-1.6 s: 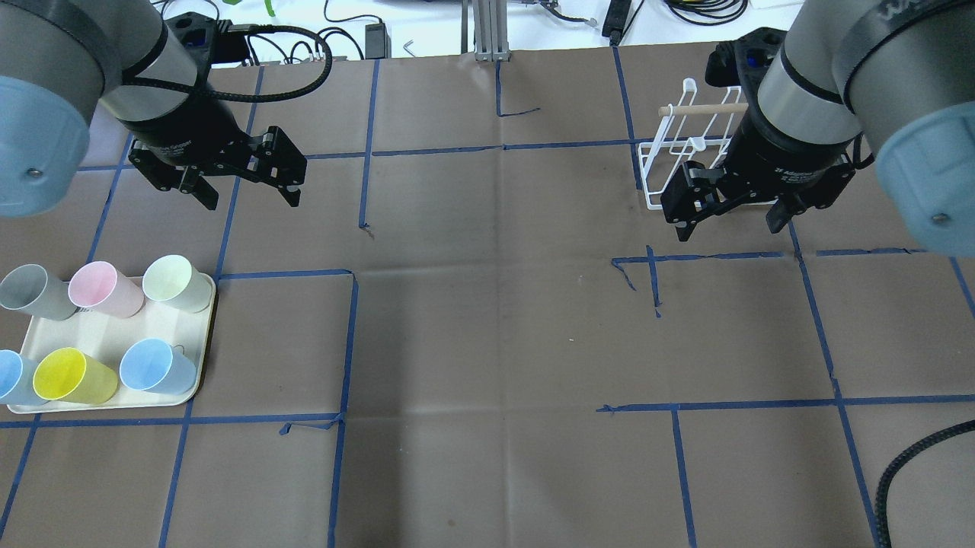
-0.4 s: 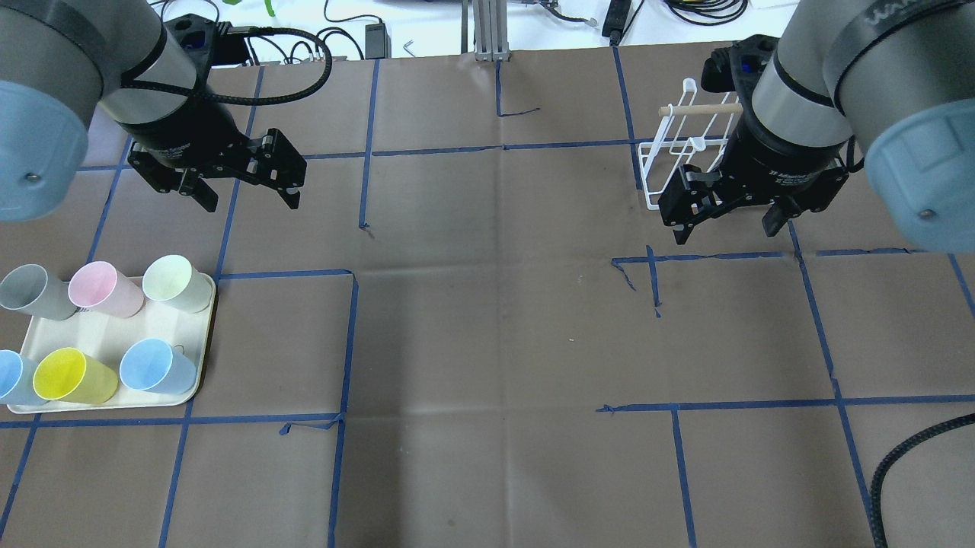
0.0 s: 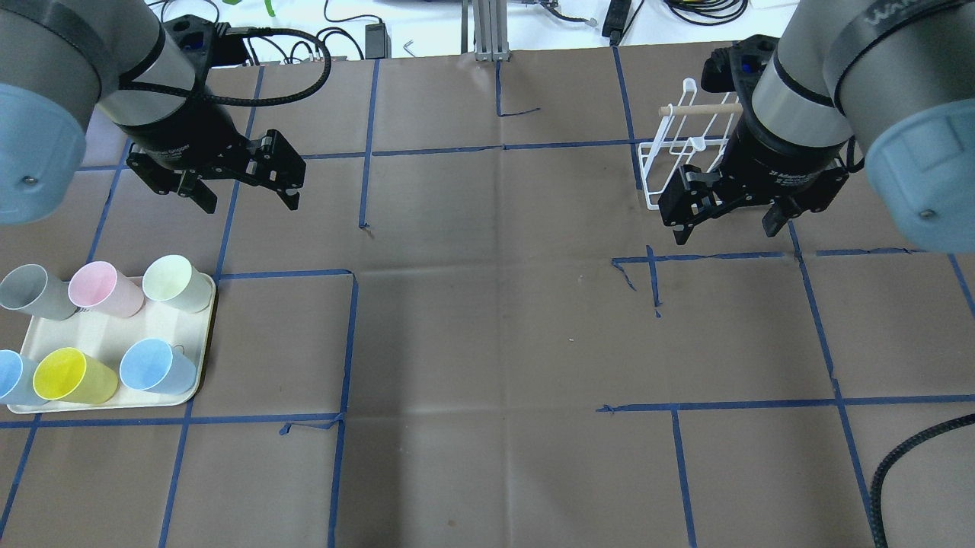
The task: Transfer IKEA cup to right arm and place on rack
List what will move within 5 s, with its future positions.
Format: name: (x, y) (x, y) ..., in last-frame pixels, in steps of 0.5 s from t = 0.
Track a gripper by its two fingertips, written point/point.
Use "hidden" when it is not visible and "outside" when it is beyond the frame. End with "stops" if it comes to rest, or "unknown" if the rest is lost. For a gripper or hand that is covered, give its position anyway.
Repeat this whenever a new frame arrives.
white cup: (177, 285) (177, 285) (177, 285) (177, 285) (177, 285) (177, 285) (177, 285) (175, 285) (168, 281) (139, 247) (109, 180)
robot's left gripper: (217, 207)/(293, 204) (191, 206)/(265, 207) (108, 221)/(178, 222) (91, 225)/(159, 224) (114, 241)/(176, 240) (141, 268)/(197, 267) (164, 283)/(217, 282) (177, 284)/(208, 284) (186, 276)/(187, 276) (158, 249)/(159, 249) (121, 171)/(123, 171)
robot's right gripper: (680, 239)/(761, 232) (680, 240)/(762, 233) (680, 241)/(761, 234) (681, 240)/(763, 233) (667, 229)/(746, 224) (593, 163)/(662, 171) (553, 104)/(613, 135) (535, 98)/(578, 148) (536, 105)/(568, 158) (539, 106)/(556, 164) (554, 126)/(566, 184)

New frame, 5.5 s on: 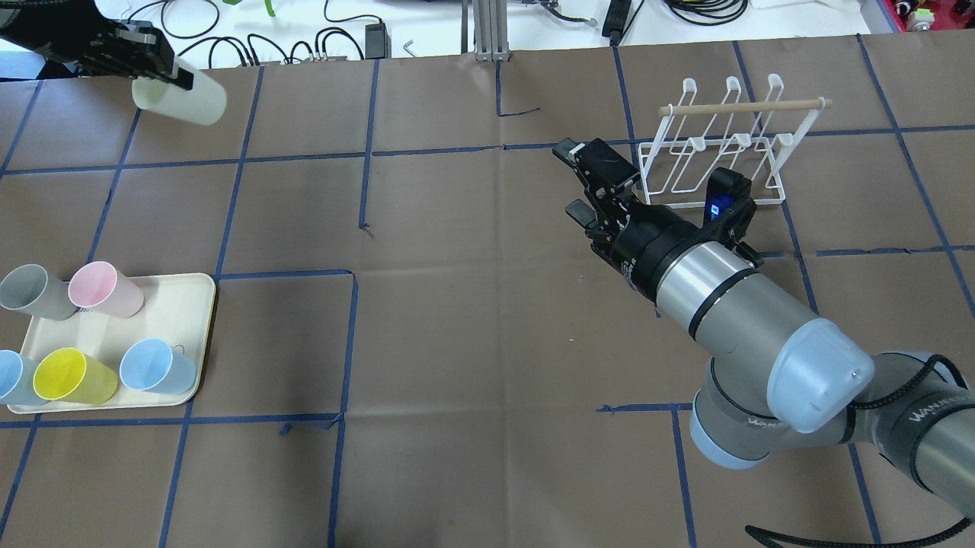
white cup: (180, 94) (297, 39) (356, 90) (414, 142) (439, 148) (456, 154) stops
robot's left gripper: (190, 82)/(191, 82) (303, 33)/(304, 33) (380, 108)/(381, 109) (418, 162)/(419, 163) (440, 168)/(441, 169) (459, 176)/(460, 177) stops
robot's right gripper: (560, 146)/(571, 202) (560, 146)/(571, 202) (563, 144)/(567, 204) (567, 140)/(566, 203) (566, 142)/(565, 205) (549, 152)/(549, 216) (526, 135)/(528, 202) (501, 123)/(505, 189) (479, 108)/(486, 174) (468, 104)/(475, 169) (462, 108)/(470, 172)

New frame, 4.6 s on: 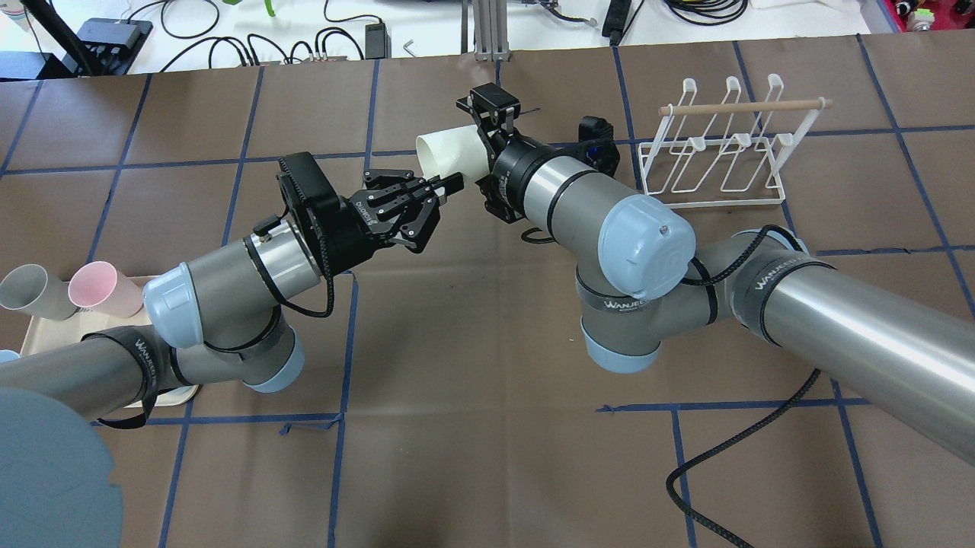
white cup: (459, 157) (459, 157) (458, 156) (456, 155) (456, 155) (461, 153) (479, 141) (529, 118) (586, 91) (636, 71) (678, 56)
robot's left gripper: (461, 177)/(462, 178) (461, 177)/(462, 178) (460, 175)/(463, 178) (454, 167)/(464, 178) (423, 150)/(457, 182) (363, 137)/(403, 168) (324, 112)/(362, 133) (290, 59)/(333, 59) (277, 80)/(334, 70) (229, 140)/(300, 133) (195, 177)/(272, 171)
robot's right gripper: (465, 105)/(473, 170) (461, 109)/(470, 171) (459, 117)/(466, 163) (458, 120)/(464, 162) (457, 120)/(464, 163) (463, 116)/(468, 159) (477, 108)/(482, 151) (537, 77)/(545, 118) (587, 44)/(608, 73) (629, 25)/(660, 38) (670, 5)/(706, 6)

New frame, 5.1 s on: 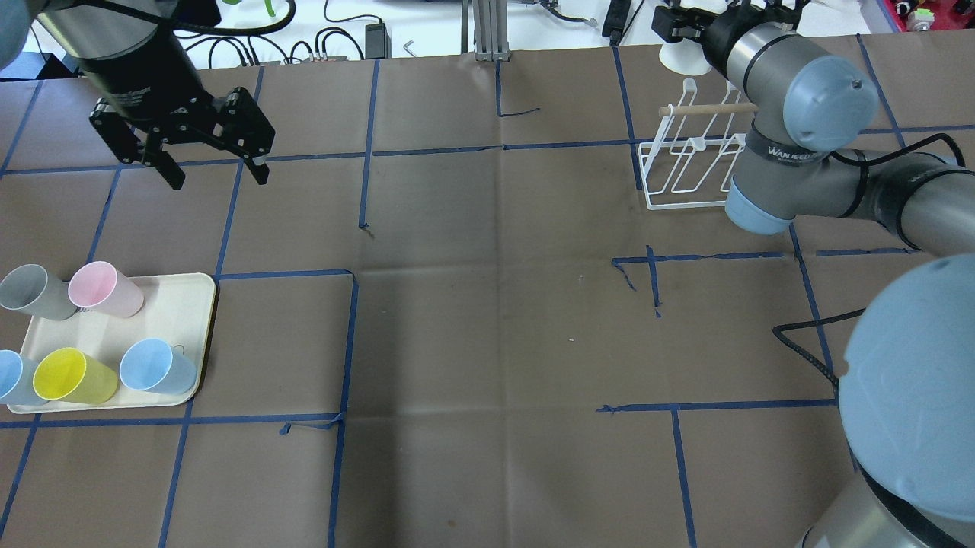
white cup: (686, 53) (685, 68) (692, 81) (688, 97) (681, 104) stops
light blue cup: (157, 367) (157, 367) (157, 367) (157, 367) (157, 367) (156, 368) (144, 361) (90, 306) (92, 206) (162, 82) (247, 86)
robot's left gripper: (183, 186)/(261, 181) (96, 278)/(170, 274) (84, 335)/(153, 336) (103, 350)/(167, 350) (139, 363)/(197, 363) (151, 367)/(200, 367) (162, 358)/(174, 358) (115, 309)/(117, 309) (70, 189)/(72, 189) (167, 72)/(168, 72) (252, 24)/(252, 24)
robot's right gripper: (670, 6)/(706, 6) (668, 26)/(703, 25) (678, 40)/(712, 39) (675, 54)/(710, 53) (671, 52)/(725, 52) (672, 9)/(732, 7) outside (626, 15)/(688, 35) (588, 53)/(643, 85) (586, 75)/(617, 124) (599, 88)/(605, 147)

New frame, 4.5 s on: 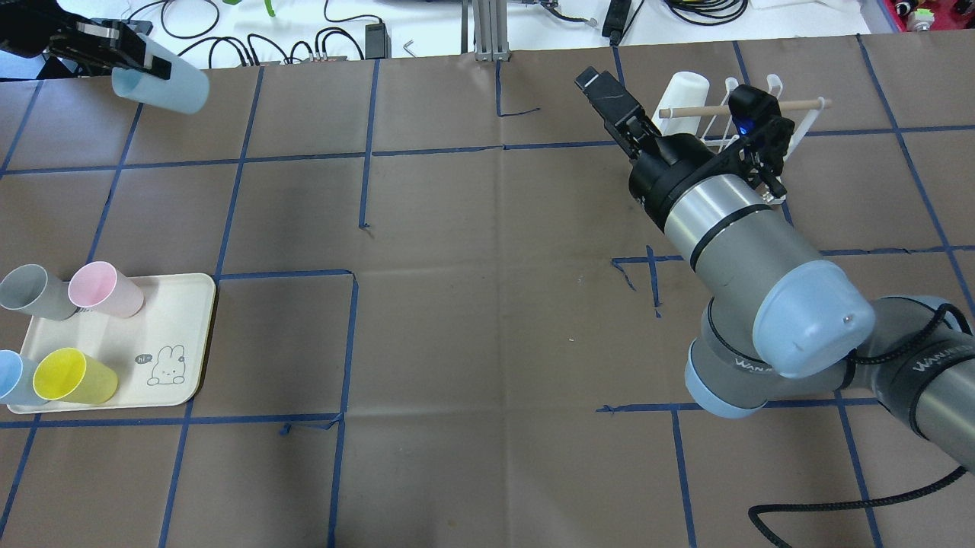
light blue cup: (161, 82) (246, 86) (331, 90) (399, 97) (427, 111) (455, 124) (466, 129) stops
robot's left gripper: (166, 73)/(167, 73) (251, 24)/(252, 24) (338, 73)/(339, 74) (402, 115)/(403, 116) (441, 135)/(442, 136) (465, 148)/(466, 149) stops
robot's right gripper: (586, 75)/(617, 124) (599, 87)/(605, 147) (604, 111)/(601, 172) (603, 105)/(600, 167) (573, 117)/(569, 180) (541, 121)/(537, 187) (526, 108)/(521, 176) (504, 98)/(500, 167) (490, 94)/(488, 163) (475, 92)/(474, 160) (469, 93)/(469, 159)

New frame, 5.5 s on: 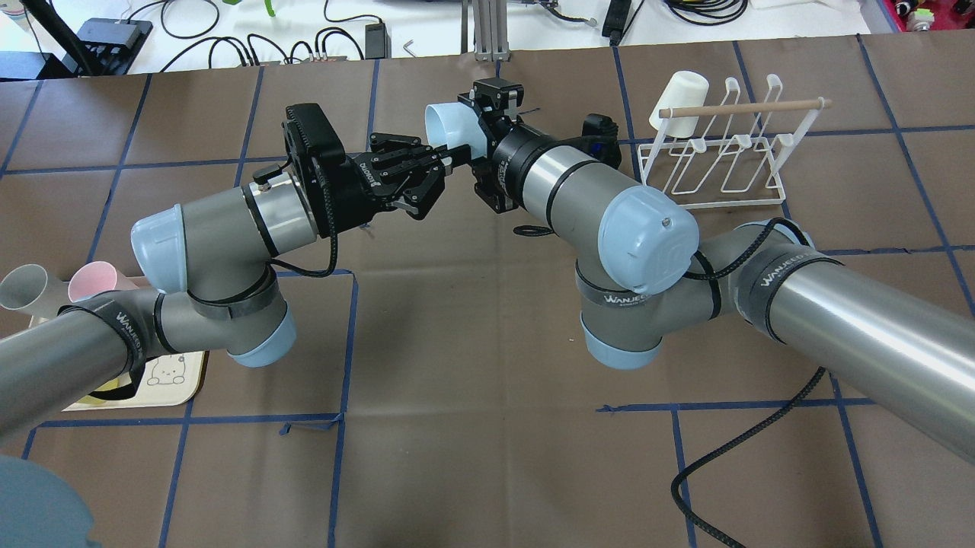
light blue cup: (466, 131) (465, 131) (485, 114) (526, 80) (593, 50) (669, 23) (743, 12) (777, 19) (789, 34) (782, 56) (768, 80)
robot's left gripper: (469, 149)/(470, 151) (456, 135)/(473, 154) (417, 122)/(453, 159) (359, 104)/(394, 128) (290, 59)/(337, 54) (258, 73)/(319, 60) (232, 155)/(300, 145) (233, 189)/(305, 185) (220, 177)/(295, 172) (224, 186)/(299, 180) (227, 188)/(302, 182)
robot's right gripper: (465, 100)/(465, 150) (466, 100)/(466, 150) (469, 96)/(469, 146) (522, 53)/(520, 104) (598, 12)/(610, 57) outside/(692, 15) outside outside (774, 11)/(818, 13) (770, 32)/(812, 34) (761, 55)/(803, 57)

